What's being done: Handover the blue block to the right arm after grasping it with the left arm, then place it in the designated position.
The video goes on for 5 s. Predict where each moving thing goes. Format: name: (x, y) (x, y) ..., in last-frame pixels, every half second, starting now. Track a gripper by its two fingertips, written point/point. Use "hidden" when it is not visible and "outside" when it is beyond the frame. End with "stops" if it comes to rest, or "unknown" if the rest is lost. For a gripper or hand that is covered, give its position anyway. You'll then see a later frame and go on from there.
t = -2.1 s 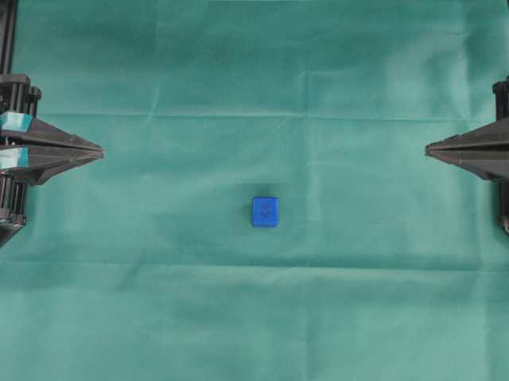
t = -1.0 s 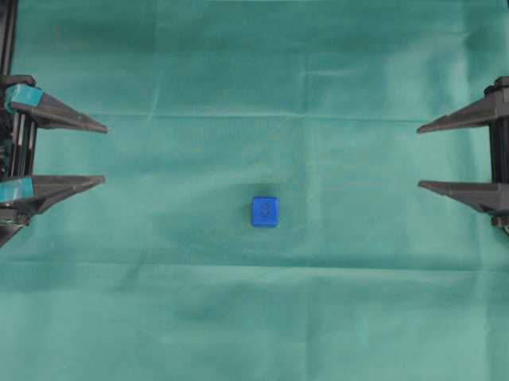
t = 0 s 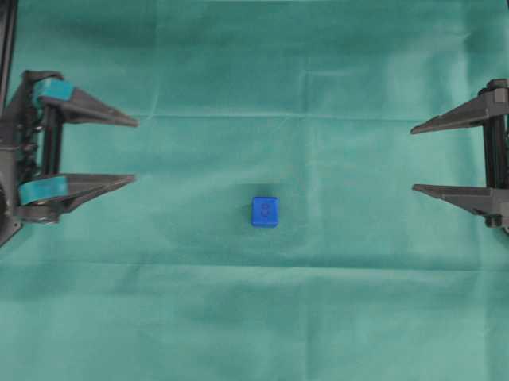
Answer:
robot's left gripper: (139, 112)/(132, 188) (222, 105)/(221, 180) (264, 108)/(265, 182) (269, 128)/(272, 195) (270, 137)/(271, 205) (270, 137)/(271, 205) (270, 137)/(272, 205) (274, 143)/(275, 211) (284, 161)/(285, 224) (291, 182)/(291, 239) (288, 192)/(288, 245)
robot's right gripper: (422, 197)/(414, 125) (420, 197)/(412, 126) (418, 198)/(410, 127) (415, 199)/(407, 128) (412, 200)/(405, 130) (411, 200)/(404, 131) (411, 200)/(404, 131) (411, 200)/(404, 131) (409, 201)/(402, 132) stops

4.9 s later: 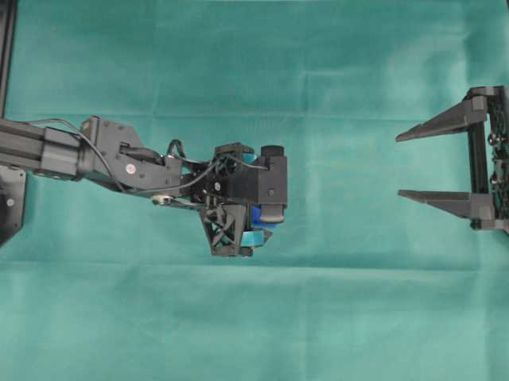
blue block: (265, 212) (265, 212) (265, 212) (265, 212) (260, 198) (248, 178) (235, 163) stops
robot's left gripper: (289, 189)/(289, 244) (286, 194)/(287, 246) (291, 203)/(291, 227) (290, 202)/(290, 226) (286, 185)/(287, 213) (276, 166)/(276, 198) (265, 147)/(264, 182) stops

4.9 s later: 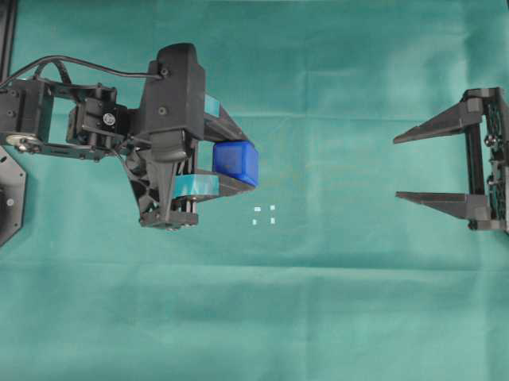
blue block: (235, 164) (234, 157) (221, 150) (219, 148) stops
robot's left gripper: (265, 147)/(265, 182) (260, 140)/(259, 176) (242, 128)/(240, 168) stops
robot's right gripper: (404, 203)/(397, 136) (403, 203)/(397, 136) (404, 203)/(397, 135) (403, 203)/(397, 136) (403, 202)/(396, 133) (404, 197)/(399, 123) (414, 184)/(421, 124) (411, 186)/(422, 143) stops

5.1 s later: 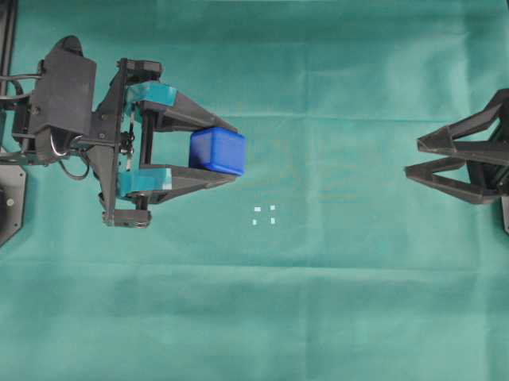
blue block: (217, 151) (217, 151) (217, 152) (217, 152) (217, 152) (216, 152) (216, 152) (216, 152) (216, 152) (216, 152) (238, 151)
robot's left gripper: (241, 131)/(239, 170) (241, 131)/(239, 170) (241, 132)/(238, 171) (241, 132)/(238, 171) (241, 132)/(239, 171) (241, 133)/(239, 171) (241, 133)/(239, 172) (241, 133)/(239, 172) (242, 110)/(239, 188) stops
robot's right gripper: (412, 187)/(424, 144) (411, 187)/(423, 144) (390, 186)/(397, 143) (317, 184)/(308, 141) (244, 186)/(223, 148) (214, 185)/(189, 147) (212, 163)/(196, 140) (212, 164)/(196, 140) (212, 164)/(196, 140) (212, 164)/(196, 140) (224, 165)/(208, 142)

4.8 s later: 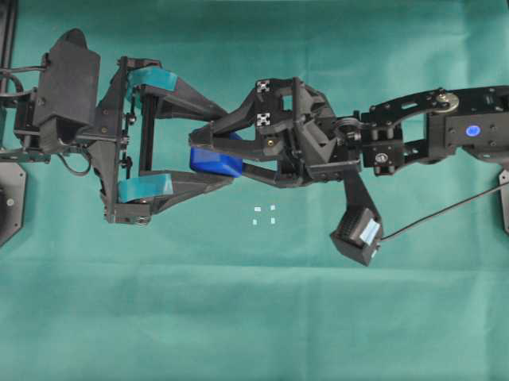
blue block: (216, 152) (265, 149) (286, 145) (299, 141) (312, 137) (315, 136) (315, 136) (316, 136) (317, 137) (327, 140) (332, 145)
robot's right gripper: (213, 165)/(196, 141) (258, 160)/(245, 136) (281, 161)/(271, 127) (301, 174)/(296, 126) (304, 167)/(304, 122) (304, 167)/(304, 122) (304, 167)/(304, 122) (304, 166)/(305, 121) (305, 166)/(306, 121) (317, 166)/(321, 126) (324, 174)/(330, 135)

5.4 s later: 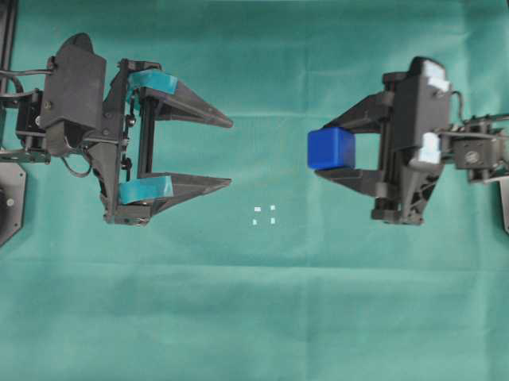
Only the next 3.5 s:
blue block: (331, 148) (302, 174) (274, 200) (261, 210) (257, 213) (256, 214) (271, 217) (271, 217)
robot's right gripper: (321, 177)/(327, 137) (294, 201)/(297, 165) (270, 230)/(272, 198) (257, 235)/(258, 205) (254, 238)/(255, 208) (251, 241)/(252, 211) (249, 248)/(252, 202) (251, 244)/(253, 197)

